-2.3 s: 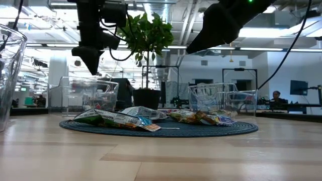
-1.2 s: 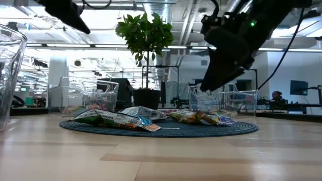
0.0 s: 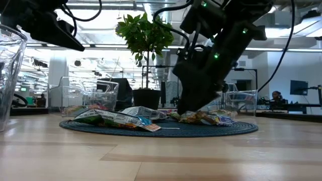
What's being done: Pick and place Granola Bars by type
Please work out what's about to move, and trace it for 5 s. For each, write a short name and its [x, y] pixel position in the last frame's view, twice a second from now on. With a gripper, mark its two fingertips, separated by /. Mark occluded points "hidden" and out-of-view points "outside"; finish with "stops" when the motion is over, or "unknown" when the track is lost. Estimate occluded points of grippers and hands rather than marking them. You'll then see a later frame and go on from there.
yellow-orange granola bar: [193, 117] [198, 98] [202, 79] [207, 59] [220, 67] [224, 91] [223, 106] [221, 113] stops
robot's left gripper: [85, 49]/[80, 48] [86, 49]/[82, 48] [86, 49]/[82, 48] [85, 49]/[82, 48] [85, 49]/[82, 48] [85, 49]/[81, 49] [85, 49]/[82, 48] [84, 31]/[76, 28] [86, 39]/[76, 38] [93, 50]/[84, 49] [124, 65]/[117, 66]
robot's right gripper: [180, 113]/[189, 112] [185, 112]/[186, 112] [175, 94]/[175, 94] [199, 57]/[199, 57] [215, 66]/[215, 66] [217, 79]/[218, 78] [209, 71]/[215, 63] [200, 36]/[209, 31] [180, 47]/[186, 42] [169, 69]/[173, 63] [212, 66]/[217, 59]

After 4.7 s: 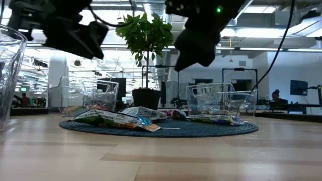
robot's left gripper: [104, 56]/[95, 56] [136, 75]/[130, 77] [149, 97]/[142, 100] [158, 97]/[152, 101] [159, 112]/[152, 116] [162, 109]/[155, 114] [163, 110]/[159, 113] [161, 111]/[161, 111] [150, 114]/[150, 114] [160, 105]/[158, 107] [170, 100]/[160, 108]
robot's right gripper: [177, 69]/[181, 63] [218, 60]/[223, 53] [223, 51]/[228, 45] stops

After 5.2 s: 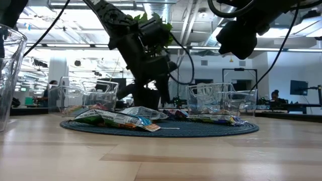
purple and blue granola bar: [172, 115] [175, 115] [176, 115] [176, 115] [175, 115] [169, 114] [164, 107] [147, 59] [90, 30] [36, 6] [2, 16]
round blue placemat: [159, 126] [164, 126] [165, 126] [165, 126] [166, 125] [163, 125] stops
robot's left gripper: [170, 103]/[159, 111] [172, 108]/[162, 115] [170, 108]/[165, 112] [172, 113]/[166, 117] [172, 115]/[167, 118] [168, 114]/[168, 115] [165, 105]/[165, 105] [146, 59]/[146, 59] [98, 12]/[98, 12] outside outside
robot's right gripper: [221, 52]/[225, 46] [220, 55]/[224, 50] [220, 56]/[224, 50] [220, 56]/[224, 50] [219, 56]/[224, 50] [219, 56]/[224, 50] [219, 56]/[224, 50] [219, 56]/[224, 50] [216, 56]/[220, 50] [209, 59]/[213, 53] [205, 61]/[209, 55]

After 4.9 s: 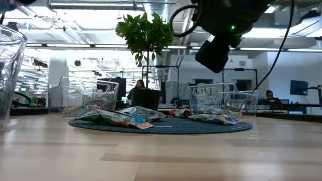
purple and blue granola bar: [3, 4] [1, 65] hidden hidden hidden hidden hidden hidden hidden hidden hidden
green and orange granola bar: [141, 114] [141, 114] [141, 114] [141, 114] [141, 114] [141, 114] [141, 114] [141, 114] [141, 114] [147, 114] [148, 98]
robot's left gripper: outside outside outside outside outside outside [60, 8]/[56, 7] [60, 10]/[57, 9] stops
robot's right gripper: [206, 60]/[210, 54] [203, 61]/[207, 55] [202, 61]/[206, 55] [189, 56]/[193, 49] [136, 52]/[137, 49] [144, 70]/[146, 67] [142, 71]/[139, 71] [137, 98]/[134, 97] [139, 108]/[137, 106] [140, 112]/[139, 111] [142, 94]/[142, 93]

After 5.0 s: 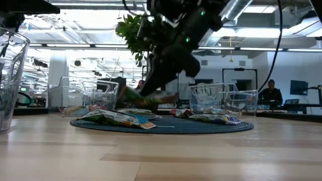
green and orange granola bar: [148, 98] [190, 62] [217, 68] [222, 73] [220, 105] [220, 111] stops
purple and white granola bar: [216, 119] [216, 119] [216, 119] [216, 119] [216, 119] [216, 119] [216, 119] [216, 119] [216, 119] [216, 117] [183, 115]
robot's right gripper: [142, 94]/[142, 93] [182, 62]/[182, 62] [211, 68]/[211, 68] [217, 73]/[218, 73] [208, 73]/[213, 70] [170, 56]/[171, 55] [143, 89]/[143, 87] [175, 100]/[176, 99] [198, 107]/[201, 106] [205, 121]/[208, 119] [195, 111]/[195, 111]

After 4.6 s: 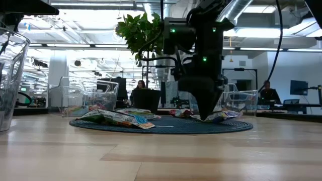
purple and white granola bar: [216, 117] [175, 115] [134, 113] [100, 111] [98, 112] [98, 112] [98, 112] [98, 113] stops
robot's left gripper: [58, 12]/[55, 11] [58, 12]/[55, 11] [58, 12]/[55, 11] [58, 13]/[55, 12] [63, 30]/[55, 31] [94, 54]/[85, 55] [103, 91]/[94, 92] [100, 112]/[90, 114] [95, 108]/[93, 109] [99, 108]/[88, 110] [95, 113]/[86, 115]
robot's right gripper: [205, 121]/[208, 119] [189, 106]/[189, 106] [113, 63]/[113, 63] [111, 82]/[113, 82] [132, 62]/[132, 64] [155, 33]/[153, 36] [186, 23]/[184, 25] [206, 21]/[203, 23] [209, 19]/[206, 21] stops

